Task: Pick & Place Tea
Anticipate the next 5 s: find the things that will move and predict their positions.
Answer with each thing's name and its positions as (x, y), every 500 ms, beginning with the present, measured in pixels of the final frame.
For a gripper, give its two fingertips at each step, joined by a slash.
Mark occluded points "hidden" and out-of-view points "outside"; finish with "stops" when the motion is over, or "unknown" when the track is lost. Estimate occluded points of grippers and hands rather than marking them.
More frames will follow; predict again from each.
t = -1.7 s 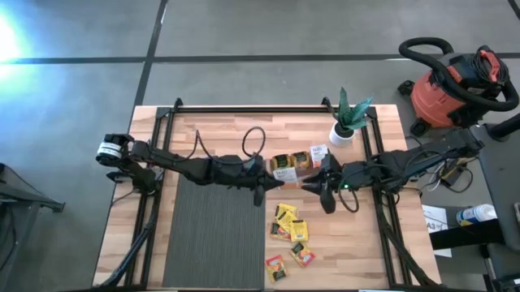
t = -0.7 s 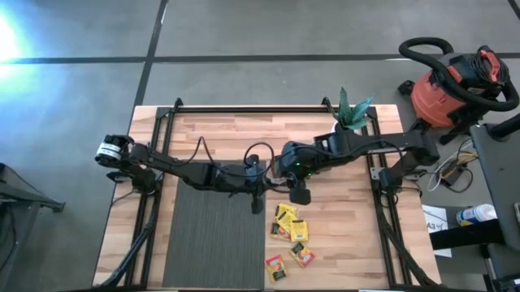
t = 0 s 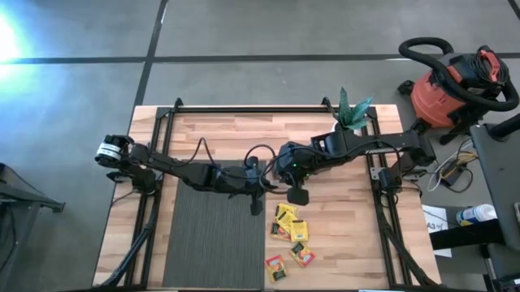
robot's left gripper: (278, 186)/(278, 187) (276, 182)/(277, 186) (269, 190)/(271, 195) (267, 191)/(269, 196) (266, 187)/(269, 192) (265, 184)/(268, 189) (265, 184)/(268, 189) (265, 188)/(268, 193) (263, 215)/(264, 220) (262, 249)/(261, 255) (269, 265)/(268, 271)
robot's right gripper: (281, 182)/(281, 182) (288, 179)/(288, 179) (313, 158)/(313, 158) (319, 156)/(319, 156) (324, 156)/(324, 156) (326, 156)/(326, 156) (327, 162)/(326, 162) (326, 164)/(326, 158) (326, 191)/(327, 185) (299, 241)/(302, 238) (298, 280)/(302, 276)

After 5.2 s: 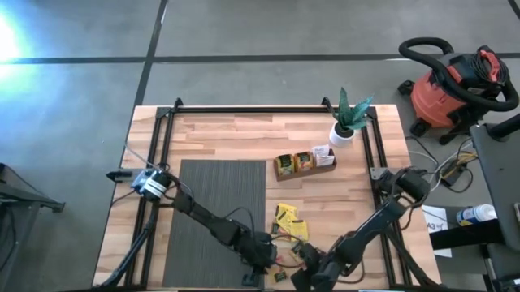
orange and red tea packet: (277, 269) (282, 269) (293, 268) (305, 266) (306, 261) (299, 243) (297, 232) (298, 227) (299, 220) (299, 211) (298, 201)
robot's left gripper: (269, 268)/(268, 274) (273, 268)/(272, 274) (279, 266)/(278, 272) (287, 249)/(287, 256) (304, 218)/(305, 224) (302, 220)/(302, 226) (298, 225)/(298, 231) (296, 228)/(296, 229) (299, 215)/(299, 216) (297, 202)/(297, 202) (300, 200)/(300, 201)
robot's right gripper: (295, 282)/(300, 278) (289, 274)/(293, 272) (288, 269)/(290, 268) (309, 264)/(309, 264) (307, 263)/(307, 263) (299, 240)/(299, 240) (296, 235)/(296, 235) (300, 232)/(300, 232) (311, 223)/(314, 217) (319, 203)/(324, 196) (309, 206)/(313, 199)

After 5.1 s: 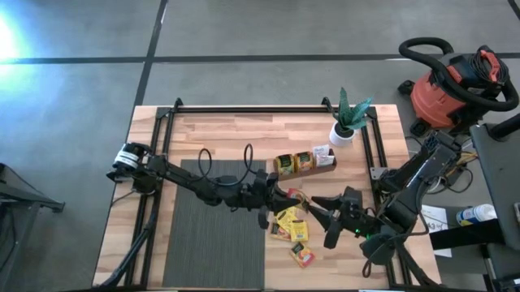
orange and red tea packet: (298, 200) (301, 197) (303, 194) (305, 192) (311, 197) (313, 211) (309, 215) (306, 215) (305, 211) (308, 202) (311, 192)
robot's left gripper: (301, 200)/(301, 201) (302, 193)/(301, 194) (302, 196)/(302, 197) (303, 191)/(303, 192) (297, 192)/(298, 199) (300, 201)/(300, 208) (304, 208)/(304, 216) (304, 215)/(303, 220) (305, 210)/(305, 211) (309, 198)/(309, 198) (308, 192)/(308, 192)
robot's right gripper: (308, 206)/(312, 198) (313, 206)/(317, 199) (304, 199)/(309, 192) (306, 195)/(306, 195) (315, 196)/(315, 196) (316, 213)/(316, 213) (316, 217)/(316, 217) (310, 216)/(310, 216) (310, 213)/(311, 210) (310, 200)/(313, 191) (314, 190)/(317, 181)

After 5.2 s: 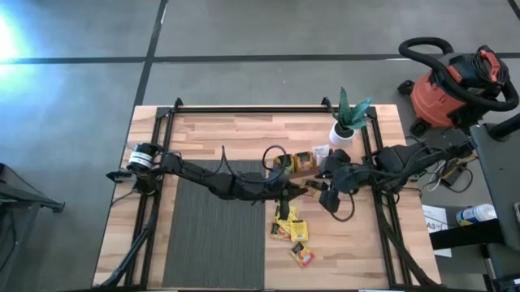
orange and red tea packet: (312, 188) (305, 174) (305, 168) (307, 165) (306, 164) (305, 164) (305, 163) (305, 164) (310, 161) stops
robot's left gripper: (308, 191)/(308, 191) (308, 182)/(308, 182) (298, 173)/(300, 177) (287, 161)/(290, 165) (284, 147)/(287, 151) (282, 142)/(286, 146) (280, 141)/(284, 145) (275, 144)/(280, 148) (273, 139)/(277, 143) (272, 142)/(276, 146) (266, 166)/(269, 170)
robot's right gripper: (312, 185)/(315, 177) (308, 177)/(308, 176) (300, 173)/(300, 173) (307, 157)/(307, 157) (307, 159)/(307, 159) (306, 161)/(306, 161) (303, 163)/(303, 163) (302, 164)/(302, 164) (307, 160)/(307, 160) (313, 153)/(312, 149) (317, 172)/(317, 167)

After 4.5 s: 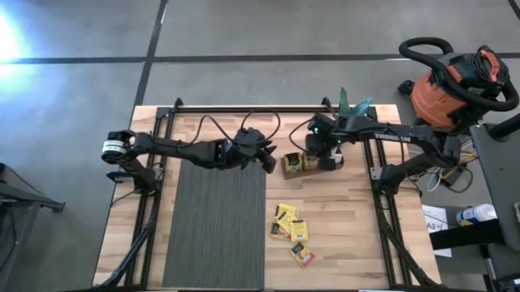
robot's left gripper: (272, 142)/(276, 146) (266, 166)/(269, 170) (268, 188)/(269, 194) (272, 218)/(273, 223) (286, 246)/(287, 251) (288, 248)/(290, 253) (295, 241)/(297, 246) (296, 238)/(298, 242) (296, 235)/(299, 239) (296, 241)/(299, 245) (296, 244)/(299, 247)
robot's right gripper: (313, 153)/(312, 149) (317, 172)/(317, 167) (314, 220)/(316, 216) (313, 257)/(316, 254) (312, 264)/(316, 261) (310, 261)/(313, 258) (310, 259)/(312, 257) (310, 257)/(312, 255) stops

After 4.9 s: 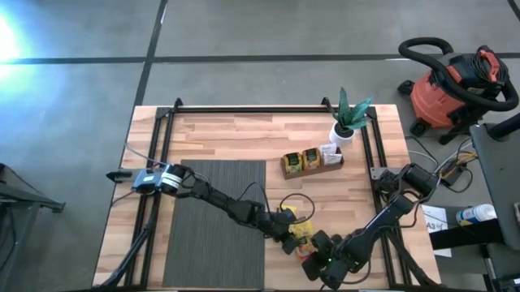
orange and red tea packet: (305, 247) (303, 239) (305, 219) (309, 170) (311, 161) stops
robot's left gripper: (296, 244)/(299, 247) (298, 244)/(298, 245) (305, 221)/(305, 221) (306, 158)/(306, 158) (308, 160)/(308, 160) (308, 158)/(308, 158) (310, 159)/(310, 159) (307, 162)/(307, 163) (307, 161)/(309, 166) (283, 203)/(285, 209) (267, 227)/(271, 230)
robot's right gripper: (309, 255)/(310, 253) (305, 253)/(307, 252) (315, 240)/(317, 238) (324, 228)/(326, 226) (327, 226)/(329, 225) (327, 227)/(329, 225) (326, 224)/(328, 223) (327, 225)/(329, 224) (325, 224)/(327, 223) (314, 236)/(315, 235) (293, 237)/(295, 236)

